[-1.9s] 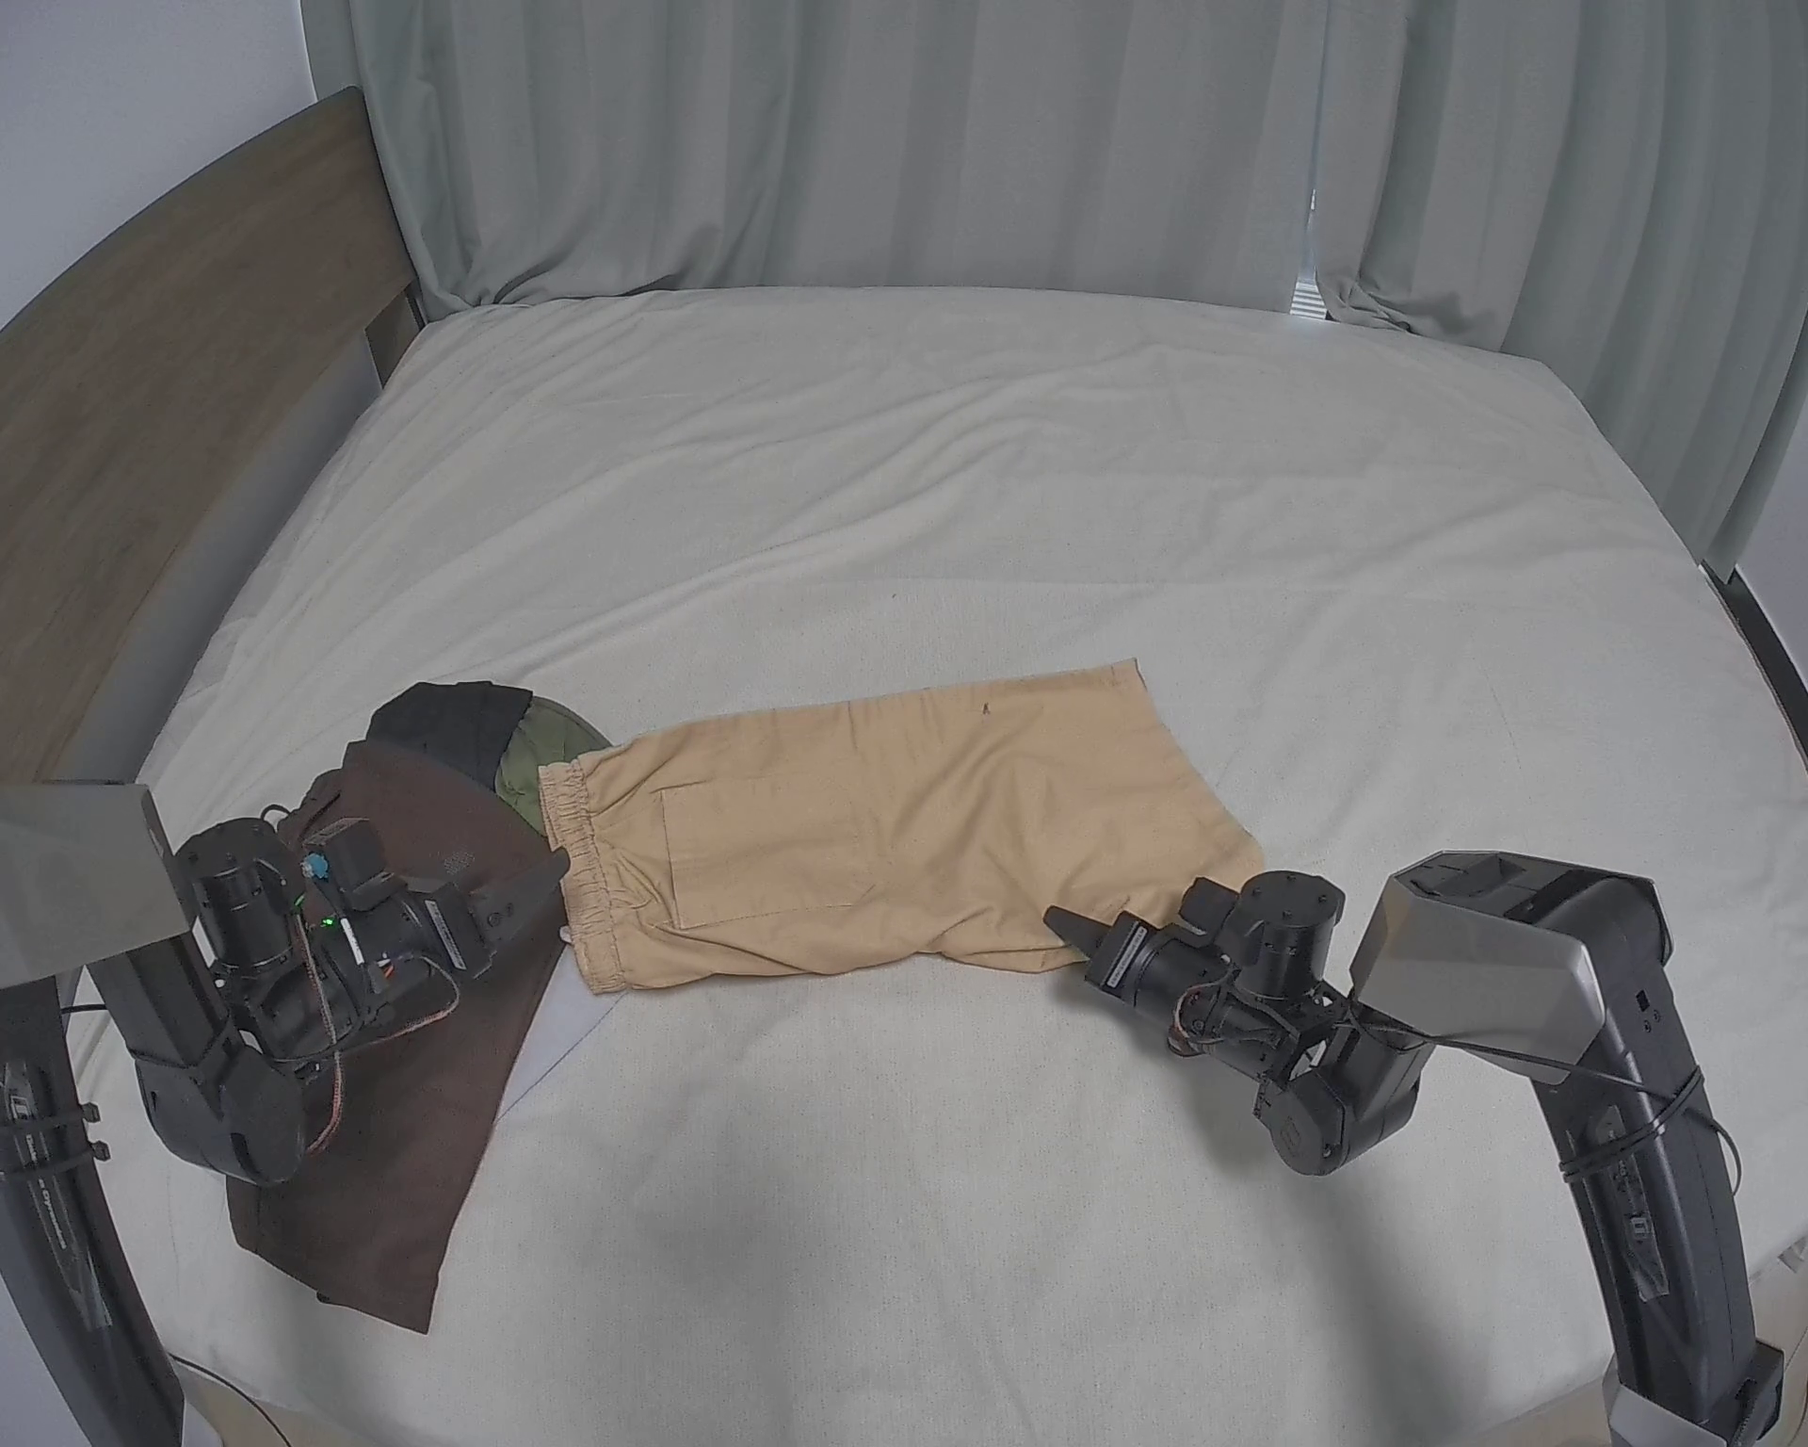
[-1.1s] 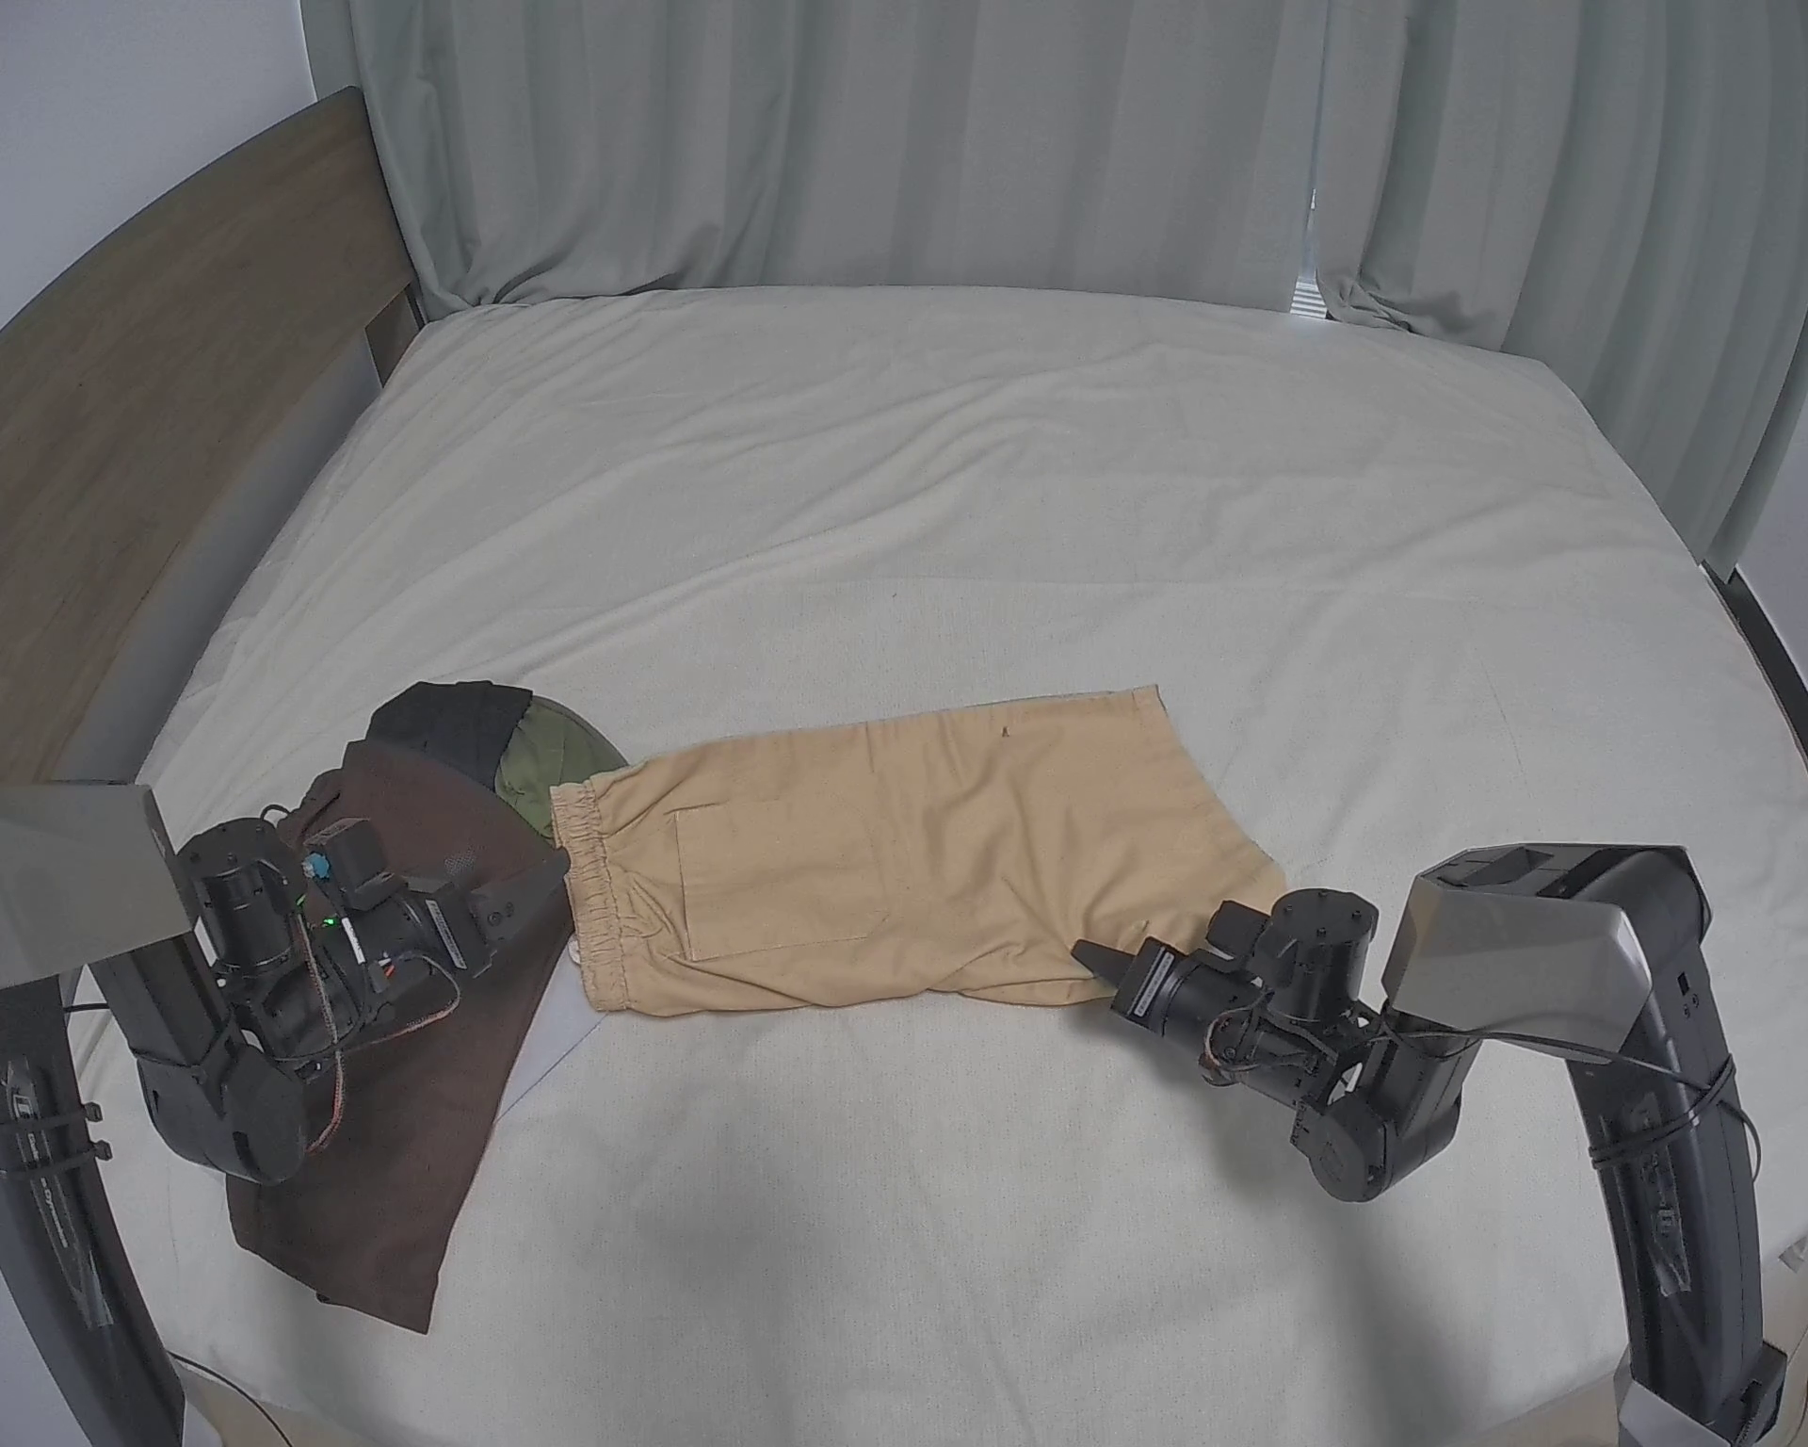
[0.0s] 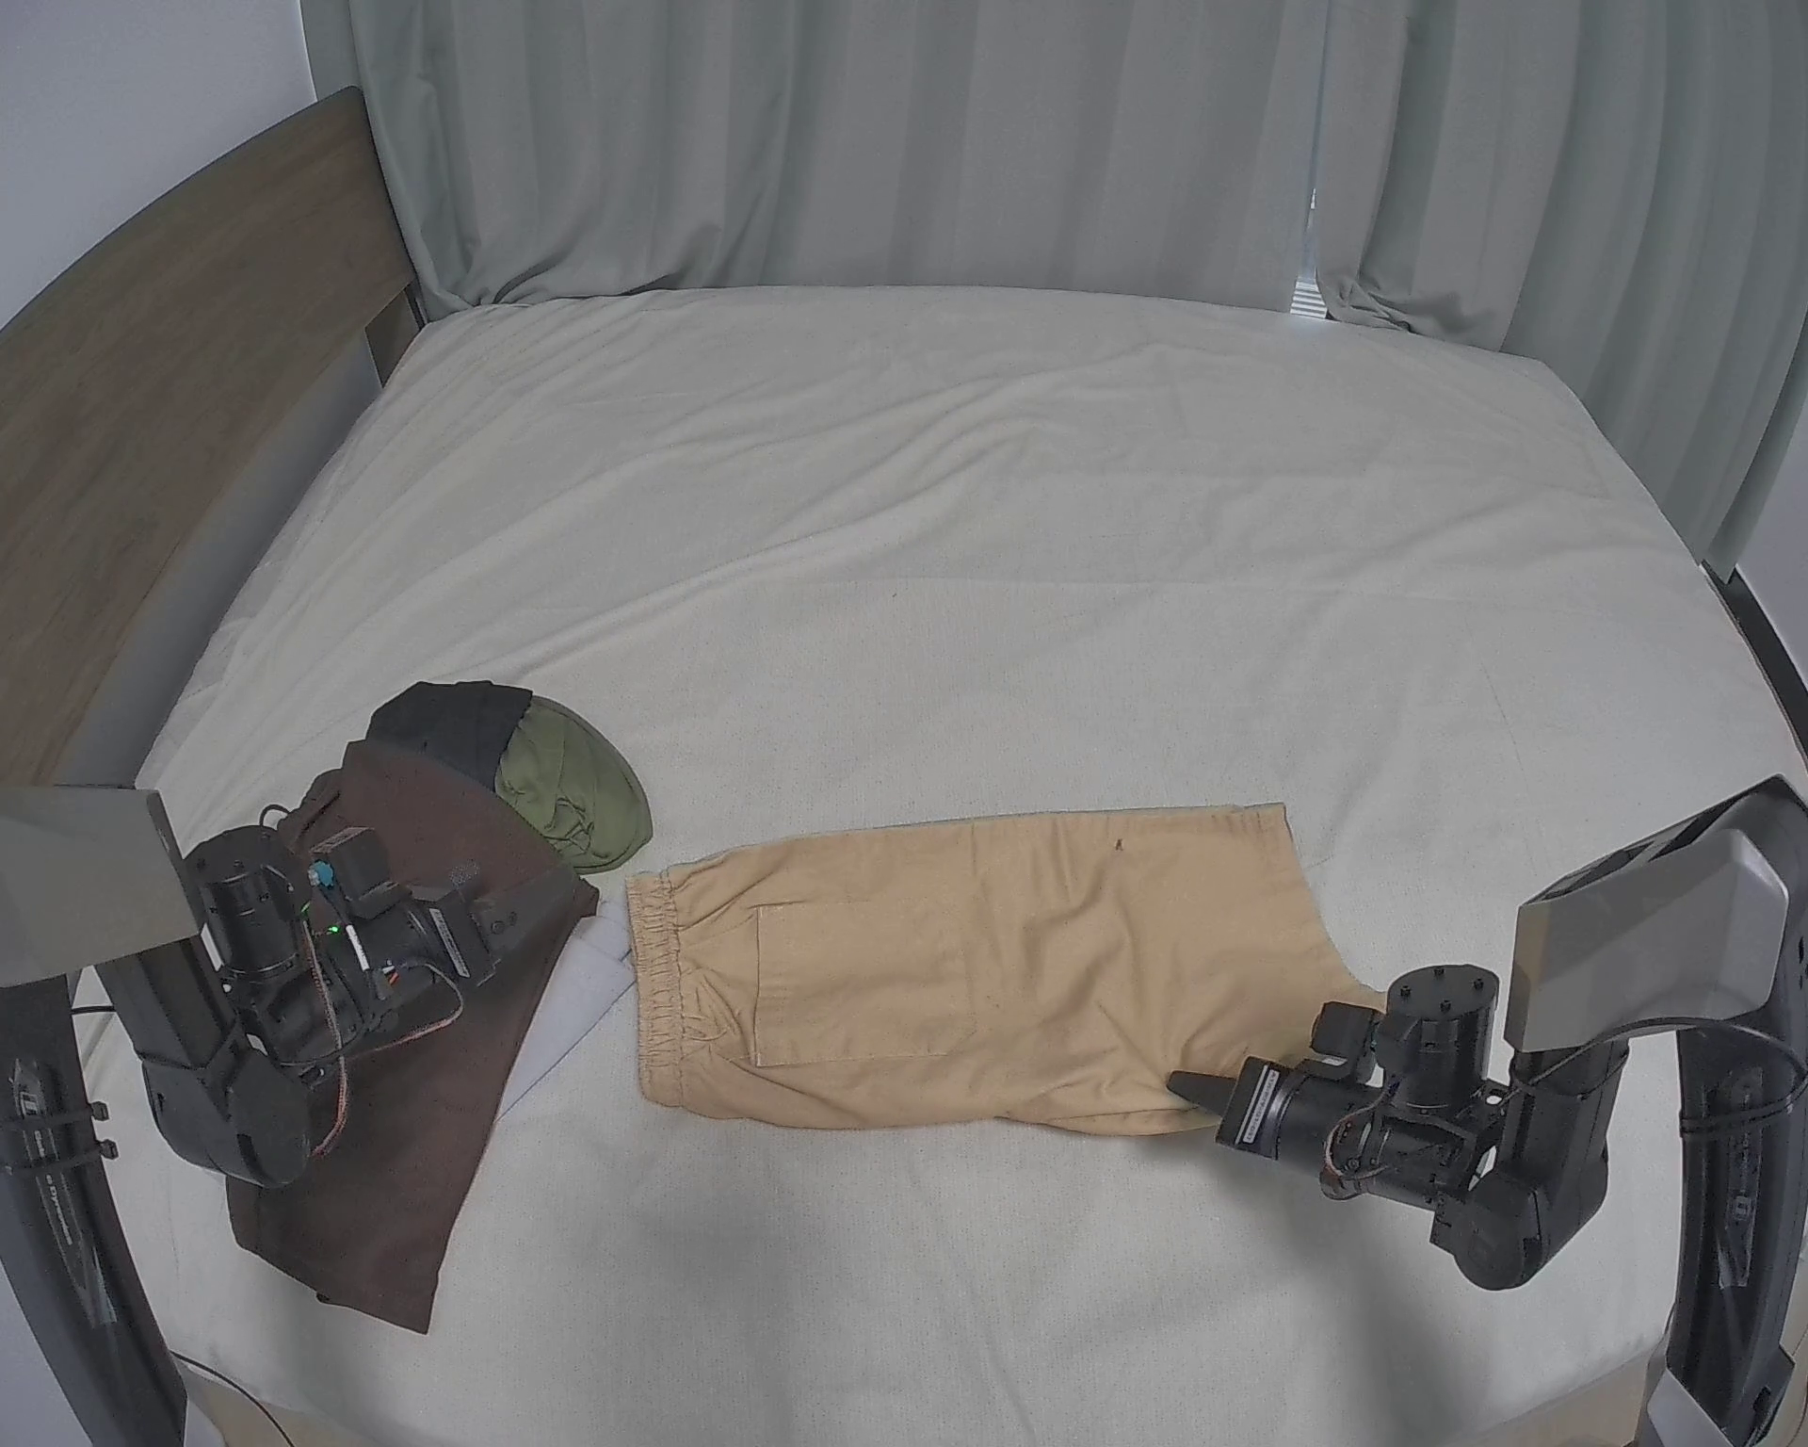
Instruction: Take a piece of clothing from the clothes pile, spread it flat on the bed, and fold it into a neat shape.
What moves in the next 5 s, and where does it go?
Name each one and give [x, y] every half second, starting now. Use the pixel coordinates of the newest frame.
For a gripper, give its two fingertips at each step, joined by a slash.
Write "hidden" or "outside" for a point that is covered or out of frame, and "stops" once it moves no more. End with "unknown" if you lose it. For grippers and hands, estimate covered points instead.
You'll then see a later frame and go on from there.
robot's left gripper: [474, 861]/[561, 865] [500, 871]/[585, 871] [503, 861]/[588, 861] [508, 865]/[591, 867] [513, 871]/[596, 875] [543, 917]/[626, 922] [578, 980]/[658, 976] [607, 1029]/[687, 1025] [630, 1059]/[712, 1055] [672, 1076]/[751, 1063] [701, 1027]/[773, 997]
robot's right gripper: [1178, 1073]/[1183, 1075] [1160, 1084]/[1201, 1095] [1110, 1205]/[1201, 1207] [1098, 1172]/[1175, 1161] [1174, 1034]/[1229, 1033] [1224, 973]/[1271, 974] [1245, 922]/[1285, 924] [1262, 901]/[1302, 906] stops

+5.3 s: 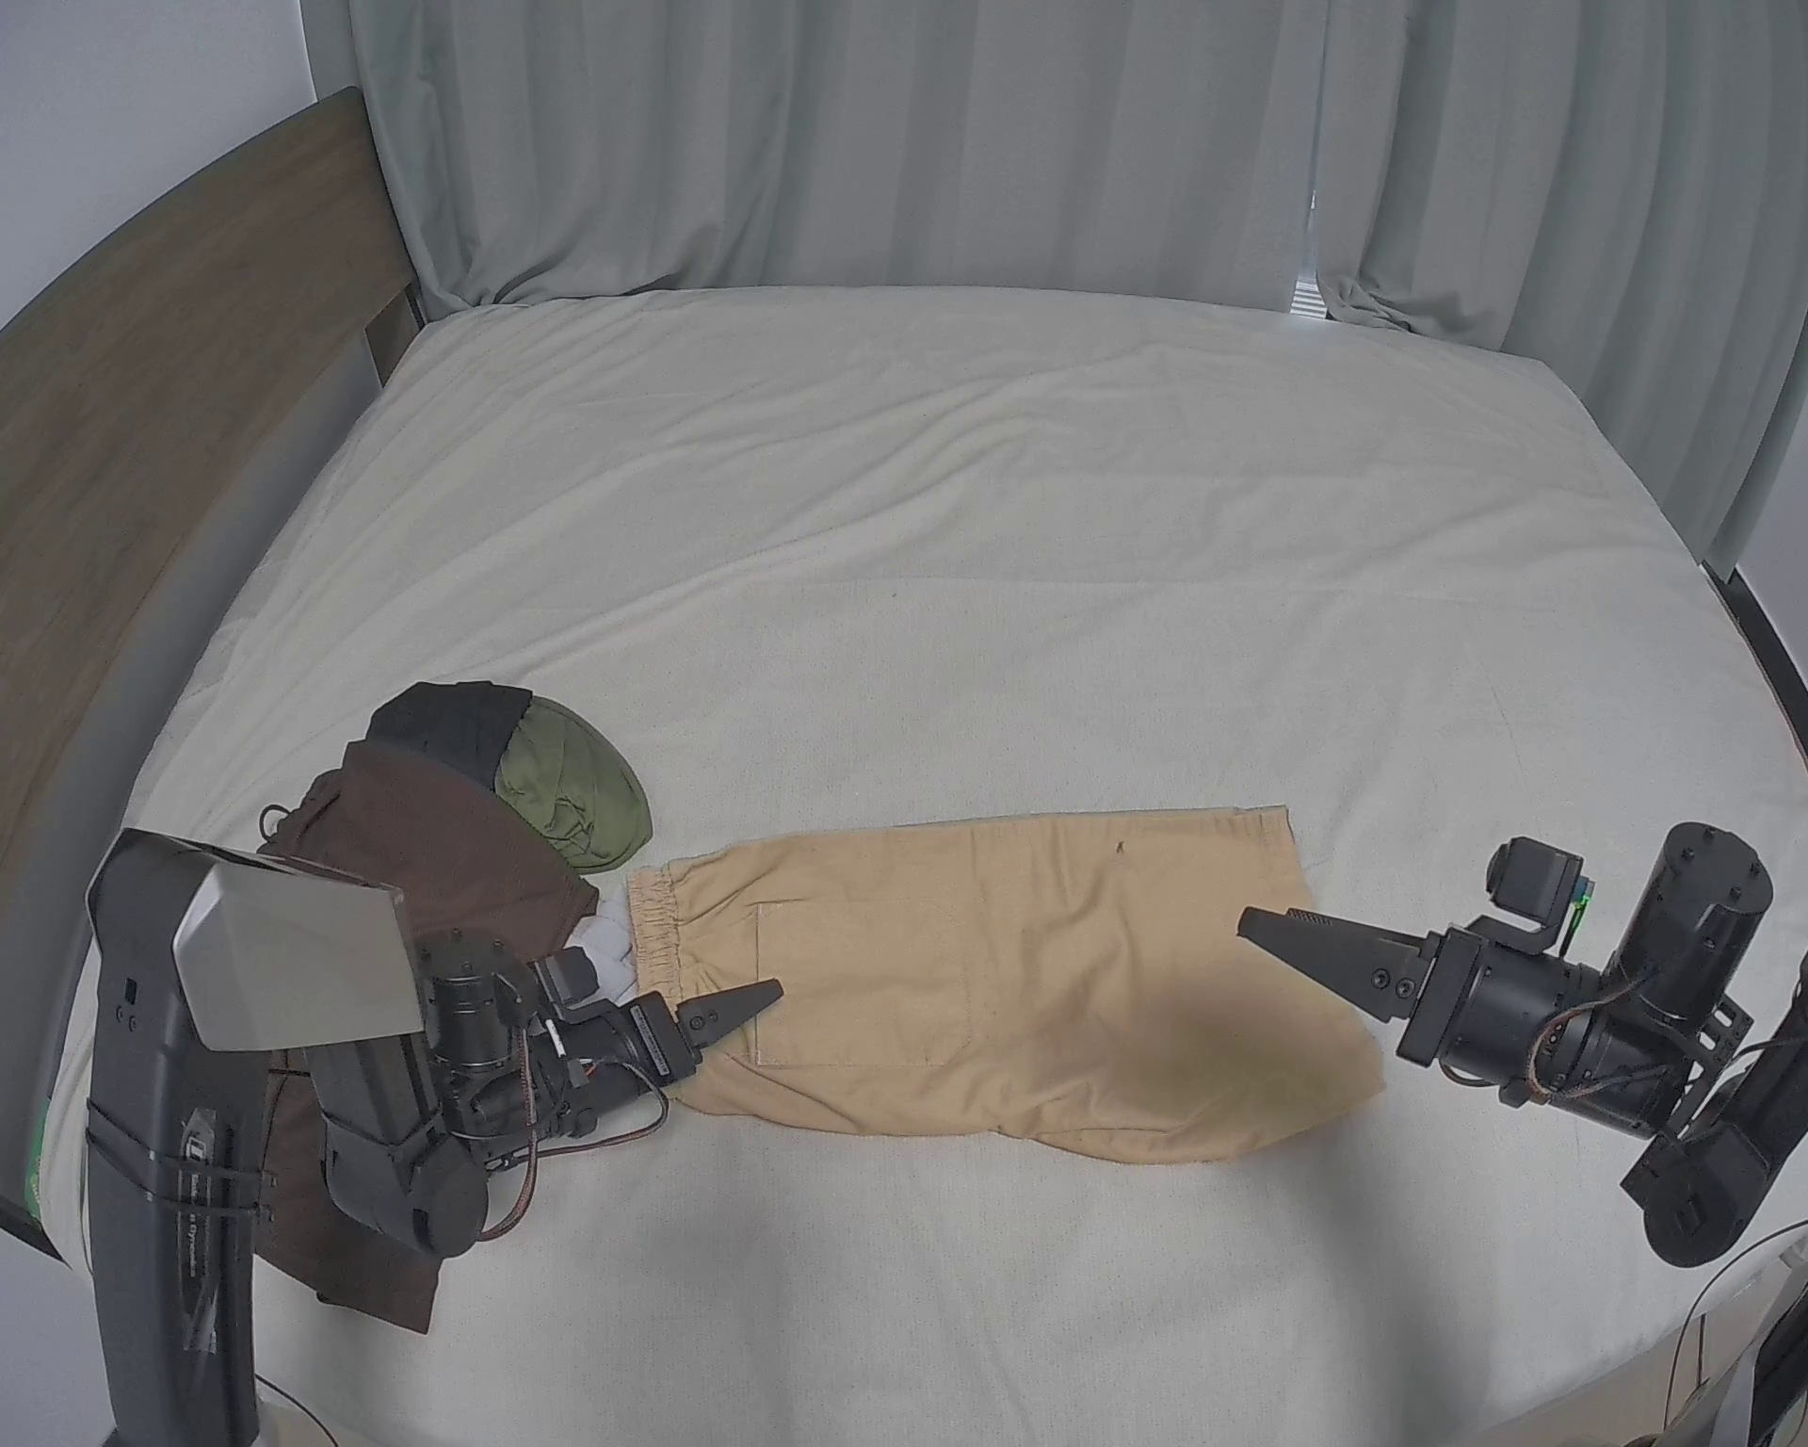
tan shorts: [1006, 981] [1004, 983] [994, 991] [977, 1002] [957, 1008] [911, 1020] [866, 1032] [858, 1036] [875, 1033] [897, 1030] [924, 1029]
robot's left gripper: [702, 1017]/[774, 986] [728, 1016]/[740, 1011] [708, 1028]/[723, 1025] [688, 1035]/[702, 1032] [669, 1037]/[685, 1037] [611, 1032]/[626, 1031] [565, 1031]/[580, 1032] [539, 1019]/[554, 1021] [610, 997]/[627, 1001] [674, 973]/[691, 977] [730, 951]/[748, 955]
robot's right gripper: [1252, 911]/[1295, 909] [1250, 915]/[1294, 913] [1247, 924]/[1291, 922] [1231, 951]/[1281, 948] [1200, 998]/[1259, 986] [1143, 1070]/[1212, 1050] [1126, 1096]/[1197, 1074] stops

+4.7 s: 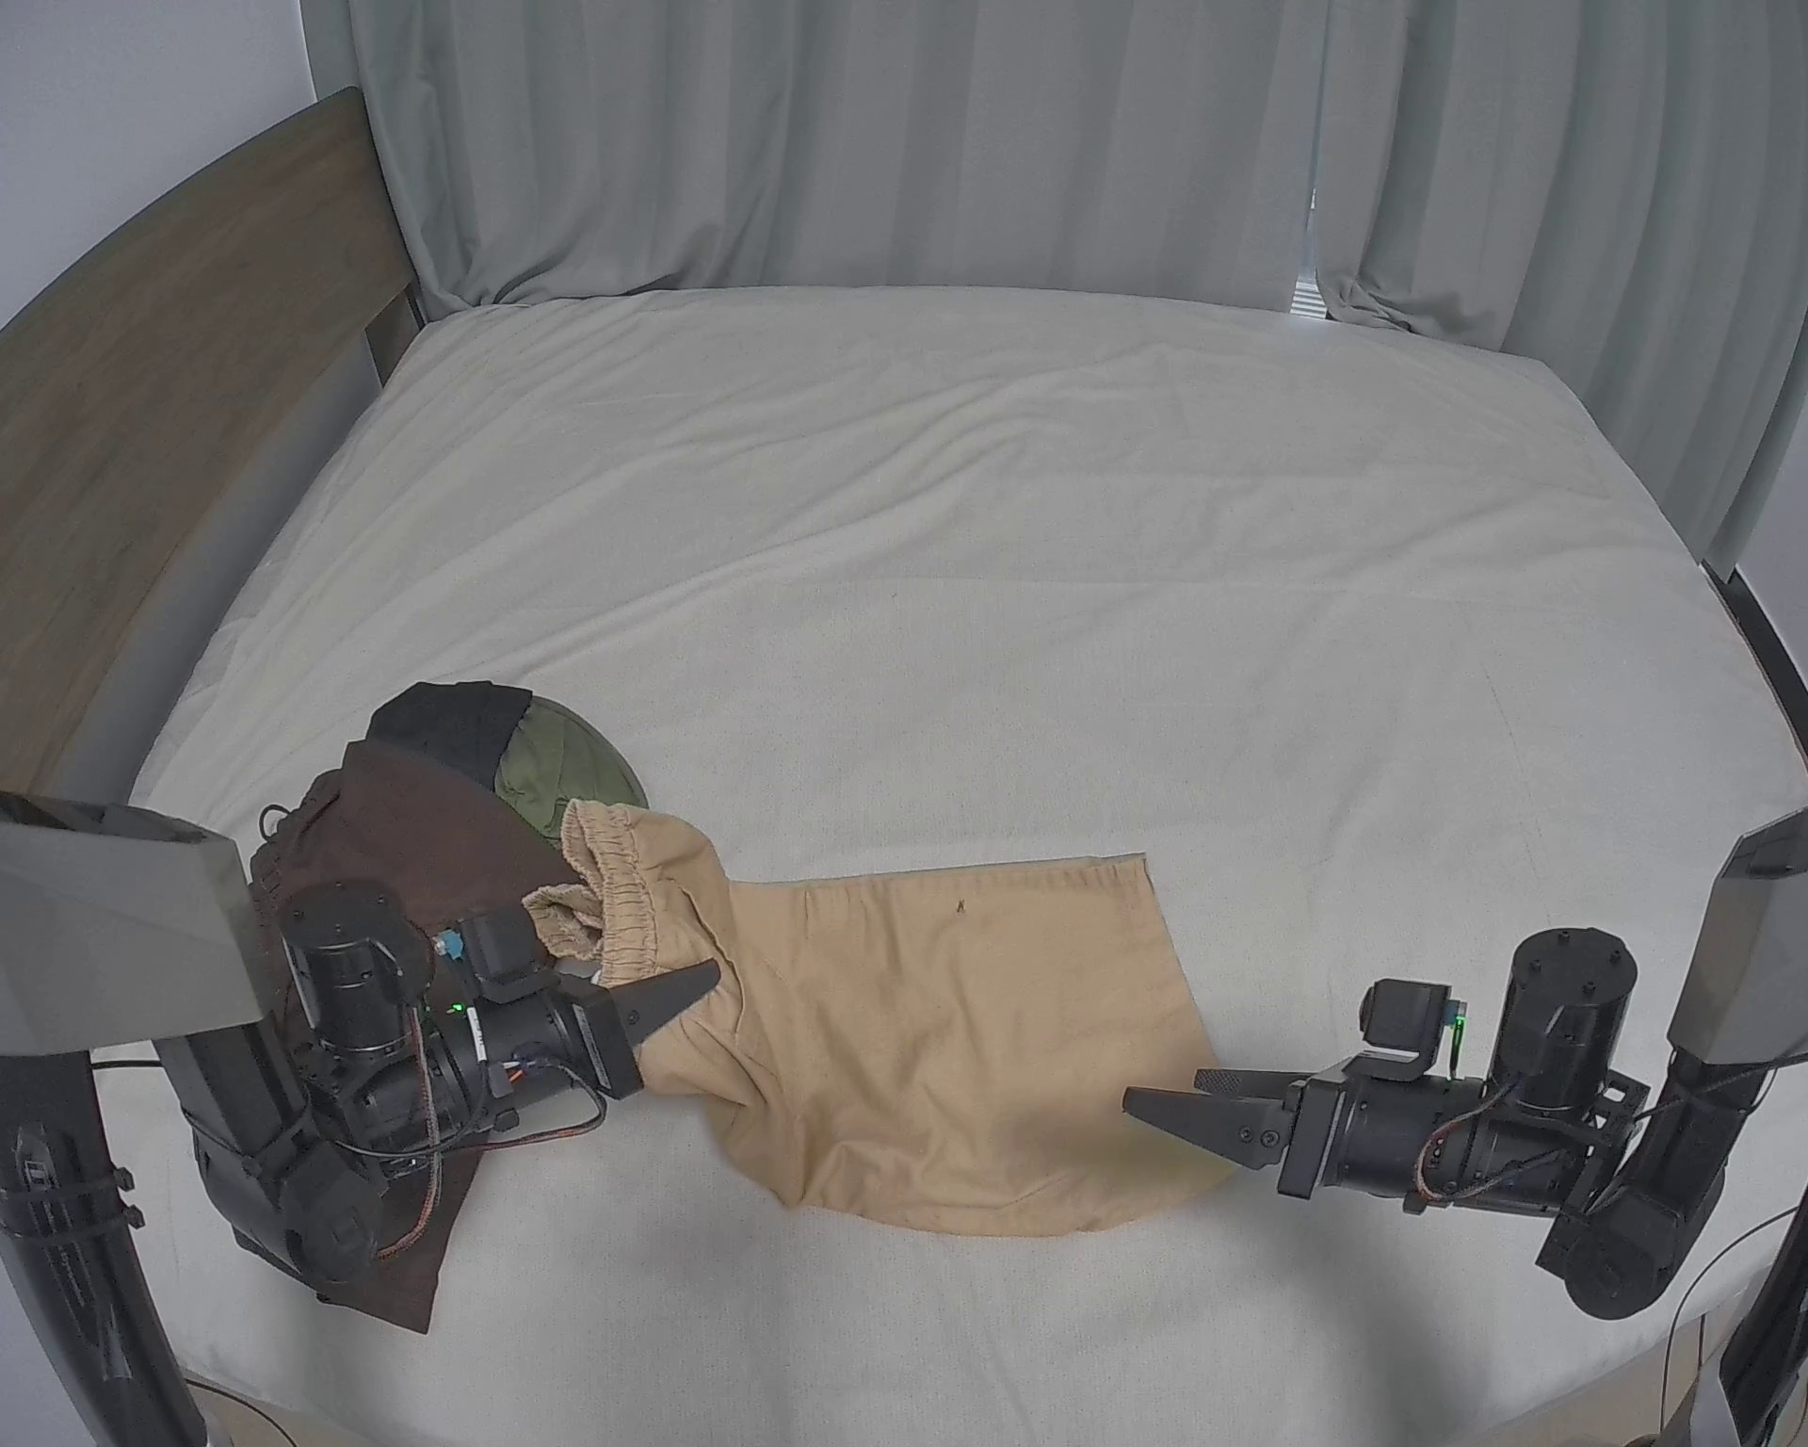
tan shorts: [907, 1029] [935, 1029] [955, 1026] [980, 1023] [1001, 1024] [1015, 1031] [1023, 1038] [1030, 1043] stops
robot's left gripper: [693, 963]/[710, 967] [759, 949]/[777, 953] [816, 954]/[835, 959] [889, 954]/[909, 959] [981, 969]/[1000, 975] [1033, 995]/[1053, 1001] [1079, 1015]/[1098, 1021] [1038, 1010]/[1138, 1039] [982, 970]/[1081, 996] [862, 920]/[962, 946] [707, 897]/[805, 969]
robot's right gripper: [1131, 1090]/[1202, 1069] [1132, 1088]/[1203, 1068] [1140, 1074]/[1210, 1055] [1164, 1047]/[1232, 1035] [1195, 1014]/[1262, 1011] [1211, 1001]/[1277, 1003] [1221, 981]/[1286, 987] [1220, 980]/[1286, 986] [1215, 986]/[1281, 991] [1205, 999]/[1271, 1000] [1184, 1020]/[1251, 1016]

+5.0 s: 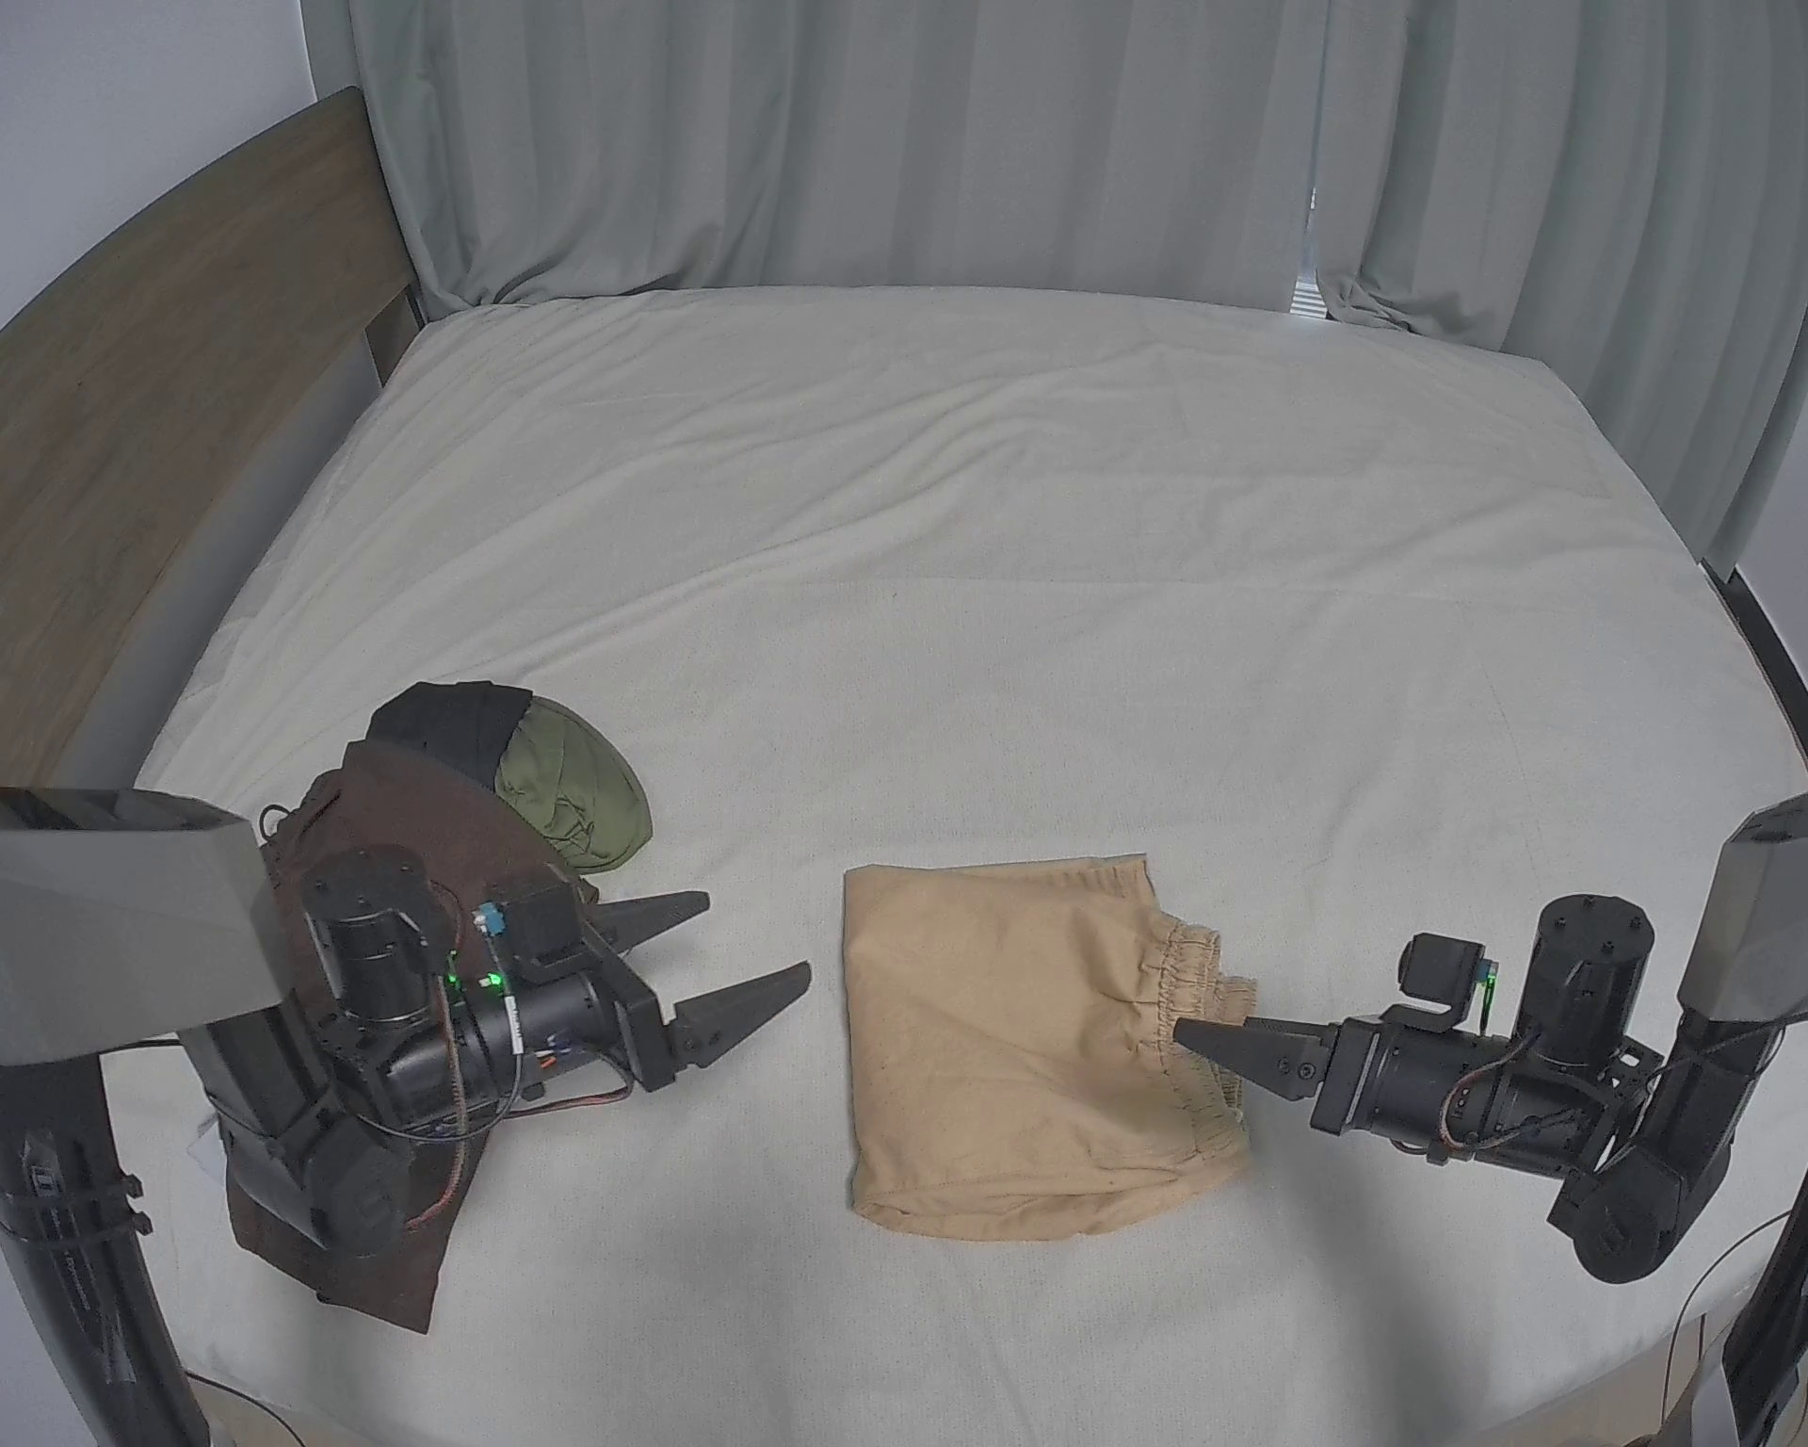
robot's left gripper: [707, 897]/[805, 969] [547, 869]/[635, 960] [463, 820]/[548, 914] [461, 860]/[546, 955] [488, 897]/[572, 996] stops
robot's right gripper: [1184, 1020]/[1251, 1016] [1168, 1045]/[1238, 1032] [1167, 1054]/[1238, 1041] [1166, 1093]/[1247, 1082] [1178, 1115]/[1260, 1111] [1154, 1133]/[1236, 1132] [1117, 1123]/[1198, 1126] [1130, 1124]/[1186, 1126] [1144, 1128]/[1161, 1129] [1121, 1111]/[1139, 1111] [1101, 1062]/[1119, 1061]

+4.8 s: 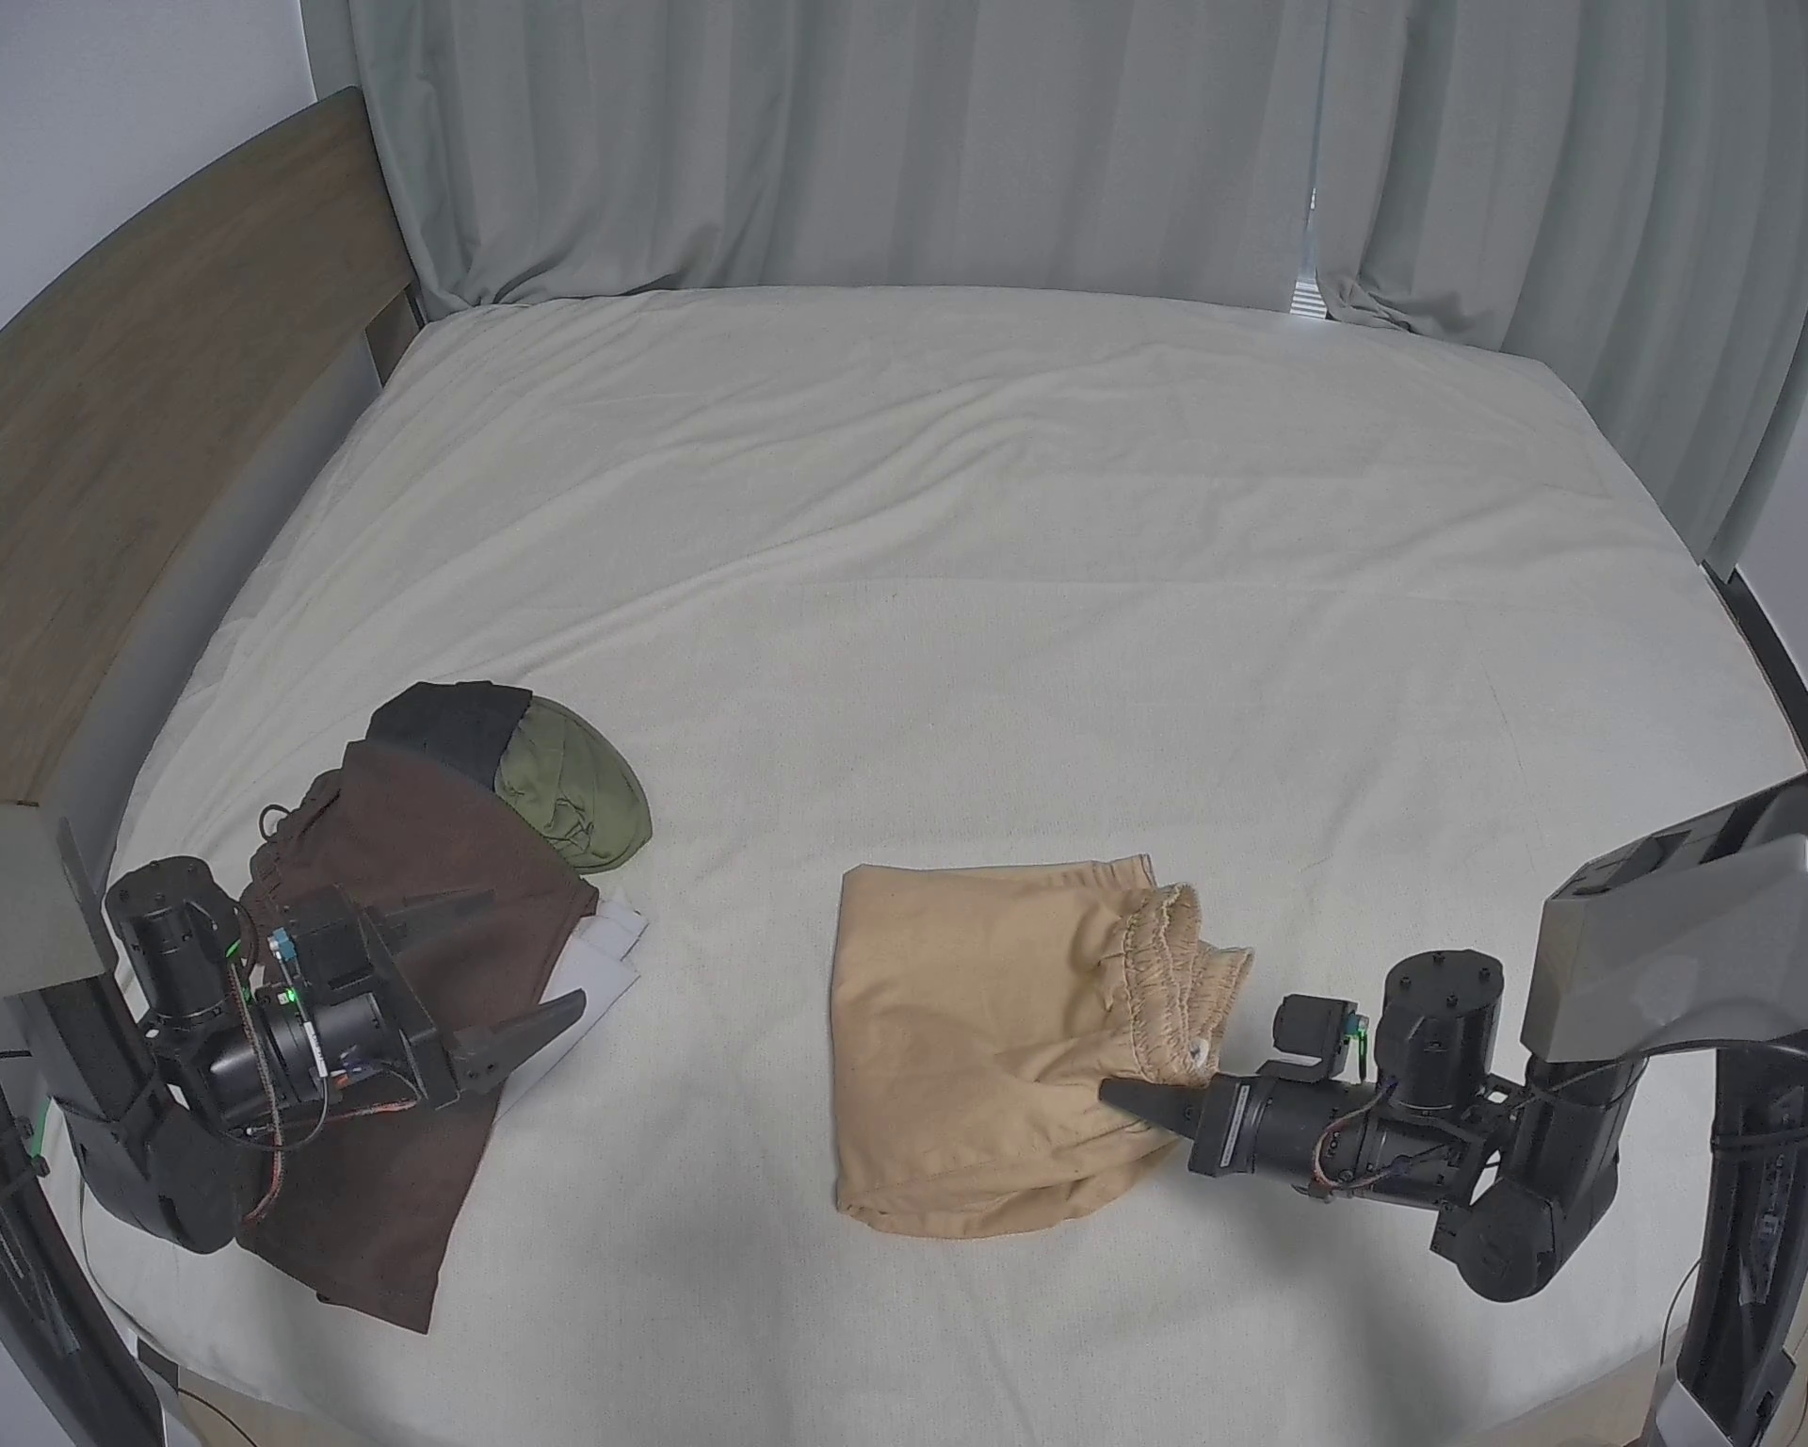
tan shorts: [1020, 1040] [1010, 999] [1000, 958] [997, 888] [994, 819] [989, 757] [975, 725] [965, 674] [959, 651] [946, 609] [956, 657]
robot's left gripper: [490, 893]/[574, 994] [489, 884]/[574, 989] [489, 885]/[574, 990] [496, 889]/[581, 996] [503, 899]/[588, 1006] [504, 900]/[589, 1007] [506, 904]/[590, 1010] [511, 912]/[595, 1018] [511, 919]/[595, 1025] stops
robot's right gripper: [1109, 1082]/[1126, 1081] [1093, 1025]/[1110, 1024] [1078, 919]/[1093, 919] [1067, 785]/[1079, 789] [1084, 679]/[1093, 686] [1055, 678]/[1066, 685] [1038, 635]/[1049, 644] [1029, 585]/[1041, 595] [1018, 574]/[1029, 584] [1001, 522]/[1012, 533] [1010, 592]/[1022, 602]

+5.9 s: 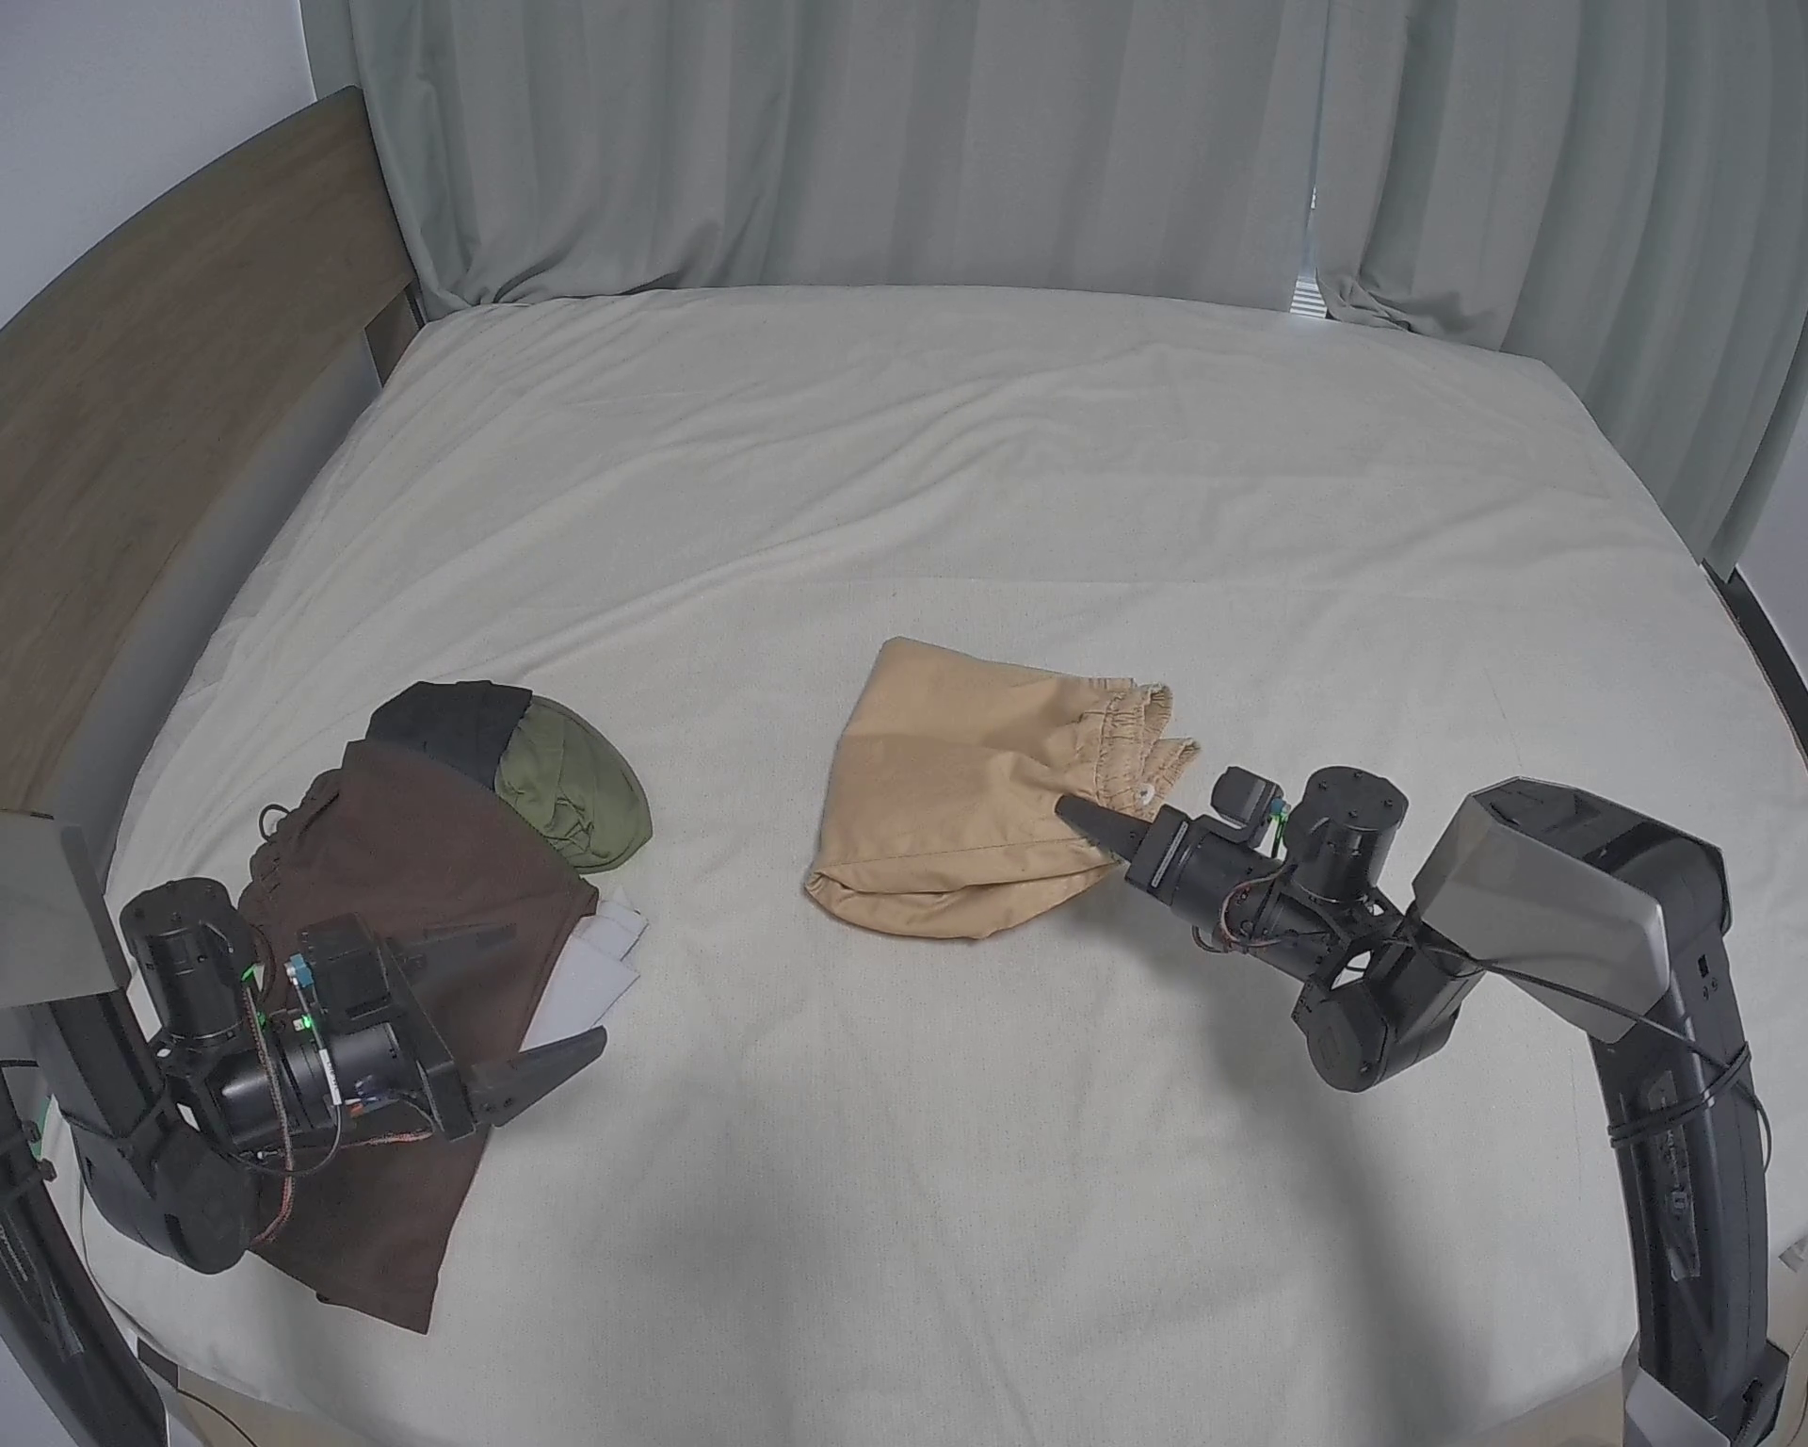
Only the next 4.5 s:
robot's left gripper: [513, 927]/[596, 1032] [513, 925]/[597, 1030] [512, 920]/[596, 1025] [513, 916]/[596, 1021] [513, 918]/[597, 1023] [516, 925]/[599, 1029] [550, 929]/[626, 1051] [723, 1040]/[779, 1245] [714, 1133]/outside [483, 1018]/[566, 1311]
robot's right gripper: [1067, 798]/[1078, 805] [1053, 818]/[1099, 846] [1035, 924]/[1094, 946] [955, 928]/[1019, 942] [1049, 745]/[1097, 783] [1078, 799]/[1126, 834] [1117, 710]/[1164, 750] [1250, 861]/[1335, 817] [1461, 858]/[1541, 781] [1650, 869]/[1711, 770]

